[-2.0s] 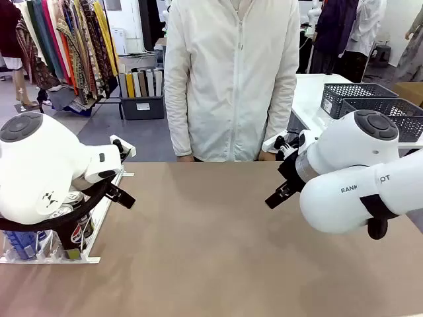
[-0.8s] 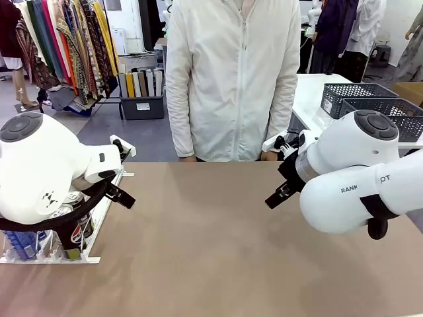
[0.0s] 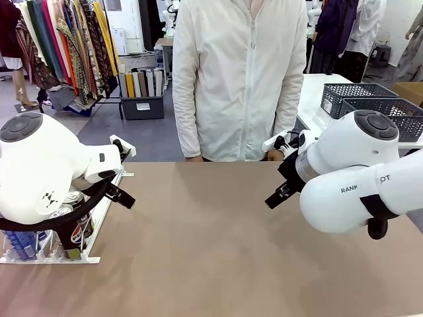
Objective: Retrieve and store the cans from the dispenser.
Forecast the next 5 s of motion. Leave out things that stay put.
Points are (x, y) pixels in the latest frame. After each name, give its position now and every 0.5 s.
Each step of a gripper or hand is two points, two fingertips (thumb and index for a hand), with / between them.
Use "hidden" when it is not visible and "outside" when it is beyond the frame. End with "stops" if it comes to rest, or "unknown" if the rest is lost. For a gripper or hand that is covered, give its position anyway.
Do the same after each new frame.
dark gray plastic basket: (383, 120) hidden (383, 120) (384, 119) (391, 120) (360, 175) (346, 196) stops
hand on the left: (204, 173)/(198, 181) (210, 173)/(204, 181) (267, 160)/(266, 170) (325, 135)/(329, 143) (370, 116)/(378, 123) (310, 144)/(313, 157) (285, 152)/(284, 168) (234, 141)/(236, 150) (180, 164)/(176, 172) (170, 171)/(165, 179) (170, 172)/(164, 180)
hand on the right: (267, 162)/(271, 172) (271, 162)/(275, 170) (295, 142)/(295, 151) (323, 117)/(325, 122) (350, 100)/(355, 100) (348, 134)/(356, 132) (335, 152)/(342, 149) (291, 147)/(297, 149) (247, 162)/(251, 170) (241, 166)/(245, 175) (245, 166)/(249, 175)
robot's left gripper: (131, 206)/(109, 192) (158, 215)/(143, 204) (83, 163)/(81, 183) outside outside outside (12, 163)/outside (53, 195)/(16, 199) (55, 196)/(19, 200) (71, 212)/(35, 213) (81, 224)/(46, 225)
robot's right gripper: (288, 189)/(267, 204) (275, 206)/(256, 217) (325, 176)/(331, 161) (417, 188)/outside (412, 184)/(421, 157) (421, 186)/outside stops

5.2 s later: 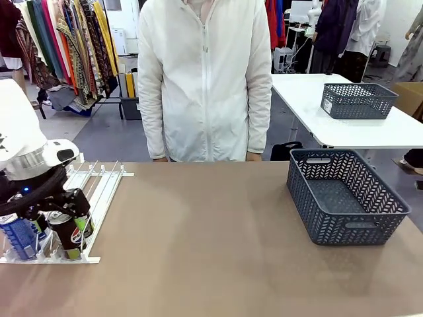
black Pepsi can with lime patch: (67, 232) (67, 232) (67, 232) (44, 206) (15, 173) (5, 154) (15, 156) (105, 175) (195, 193) (202, 206) (209, 219)
black Pepsi can: (77, 214) (77, 214) (77, 214) (73, 222) (67, 232) stops
hand on the left: (169, 173)/(164, 181) (176, 174)/(171, 181) (191, 174)/(186, 182) (195, 174)/(190, 182) (195, 174)/(190, 182) (195, 174)/(190, 182) (195, 174)/(190, 182) outside outside outside outside
hand on the right: (246, 166)/(250, 174) (248, 165)/(252, 173) (260, 166)/(264, 175) (265, 167)/(269, 176) (268, 168)/(272, 177) (268, 168)/(272, 177) (268, 168)/(272, 177) stops
robot's left gripper: (81, 228)/(46, 229) (82, 225)/(50, 226) (78, 226)/(55, 227) (73, 222)/(50, 222) (22, 170)/outside (2, 136)/outside (16, 138)/outside (158, 157)/(134, 158) (206, 190)/(185, 186) (218, 215)/(199, 206) (219, 218)/(202, 208)

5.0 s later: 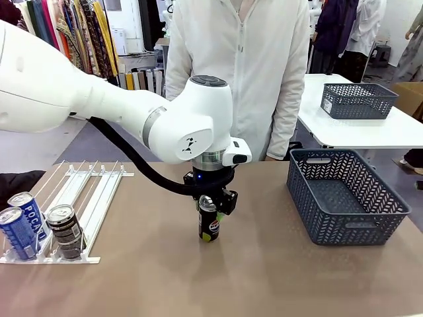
black Pepsi can with lime patch: (209, 219) (211, 219) (213, 218) (215, 217) (245, 197) (325, 170) (340, 177) stops
hand on the left: outside outside outside outside (251, 175)/(247, 193) (334, 152)/(334, 166) (315, 147)/(314, 158) (236, 146)/(234, 155) (170, 170)/(164, 178) (162, 174)/(156, 182) (165, 175)/(159, 183)
hand on the right: (264, 168)/(268, 177) (264, 168)/(268, 177) (265, 168)/(269, 176) (268, 164)/(272, 172) (270, 161)/(275, 168) (276, 159)/(281, 164) (276, 162)/(281, 168) (261, 167)/(265, 175) (242, 168)/(246, 177) stops
robot's left gripper: (219, 218)/(202, 208) (227, 213)/(202, 201) (219, 174)/(187, 165) (68, 100)/(52, 124) outside outside outside outside (23, 189)/outside (52, 193)/(15, 190) (58, 189)/(21, 189)

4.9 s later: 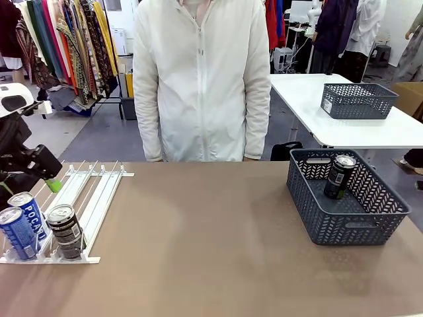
black Pepsi can: (67, 232) (67, 232) (67, 232) (67, 232) (67, 232) (64, 227) (56, 215) (40, 178) (32, 158) (109, 170) (180, 190)
hand on the left: (164, 175)/(159, 183) (167, 176)/(162, 184) (190, 175)/(185, 183) (193, 174)/(187, 182) (195, 173)/(190, 181) (196, 173)/(191, 181) (195, 173)/(189, 181) (194, 173)/(189, 181) (193, 173)/(188, 181) (193, 173)/(188, 181) outside
hand on the right: (243, 170)/(247, 178) (247, 170)/(251, 178) (263, 169)/(267, 178) stops
robot's left gripper: (57, 189)/(20, 190) (66, 202)/(30, 201) (83, 215)/(47, 214) (81, 225)/(46, 223) (81, 226)/(48, 224) (78, 227)/(55, 226) (77, 222)/(53, 221) (47, 162)/(18, 164) (43, 151)/(14, 154) (104, 153)/(78, 155) (212, 193)/(192, 187)

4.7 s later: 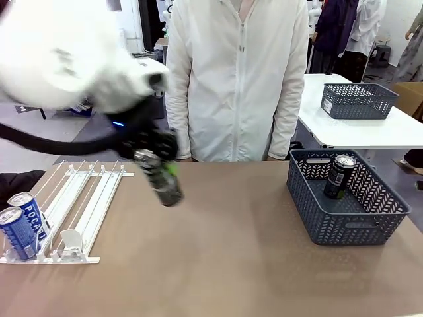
black Pepsi can: (159, 178) (194, 198) (215, 211) (215, 213) (215, 214) (233, 208) (278, 192) (323, 176) (324, 185) (322, 188) (322, 188)
hand on the left: (193, 173)/(188, 181) outside outside outside (194, 173)/(188, 181) outside outside (343, 153)/(337, 167) (338, 163)/(334, 174) (240, 151)/(234, 160) (191, 163)/(186, 172)
hand on the right: (266, 168)/(270, 177) (266, 168)/(270, 177) (266, 168)/(270, 177) (266, 169)/(270, 177) (267, 169)/(271, 178) (268, 170)/(272, 178) outside outside outside (266, 168)/(270, 177) (254, 167)/(258, 176)
robot's left gripper: (169, 170)/(145, 169) (218, 203)/(200, 193) (226, 212)/(211, 200) (229, 212)/(209, 198) (232, 193)/(204, 178) (183, 152)/(150, 153) (36, 135)/(23, 159) outside outside outside outside

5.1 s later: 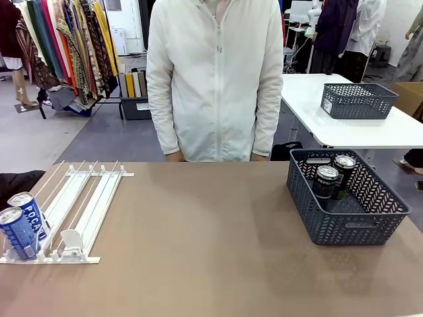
dark gray plastic basket: (347, 197) (347, 197) (347, 197) (360, 176) (373, 155) (379, 133) (382, 122) stops
black Pepsi can with lime patch: (340, 177) (340, 177) (340, 177) (354, 163) (369, 148) (378, 130) (384, 120) stops
black Pepsi can: (322, 188) (322, 188) (322, 188) (341, 166) (361, 144) (366, 124) (367, 114) stops
blue Pocari Sweat can: (18, 234) (18, 234) (18, 234) (18, 234) (18, 234) (18, 234) (18, 234) (18, 234) (16, 229) (5, 207) (3, 190)
blue Pocari Sweat can: (30, 217) (30, 217) (30, 217) (30, 217) (30, 217) (30, 217) (30, 217) (30, 217) (29, 218) (24, 225) (22, 229)
hand on the left: (185, 167)/(180, 176) (195, 162)/(190, 171) (251, 145)/(252, 152) (293, 139)/(297, 147) (336, 134)/(341, 143) (369, 124)/(371, 131) (385, 118)/(386, 124) (346, 123)/(349, 137) (237, 162)/(232, 171) (173, 169)/(168, 177) (207, 166)/(202, 175)
hand on the right: (251, 167)/(254, 176) (264, 162)/(270, 169) (328, 142)/(335, 145) (342, 132)/(348, 132) (355, 122)/(362, 118) (352, 110)/(357, 105) (350, 103)/(353, 99) (336, 111)/(338, 111) (272, 154)/(272, 162) (253, 163)/(257, 171) (268, 151)/(274, 157)
robot's left gripper: outside outside outside (15, 192)/outside (26, 210)/outside (28, 226)/outside (30, 226)/outside (27, 229)/(1, 232) (26, 229)/(2, 231) outside outside

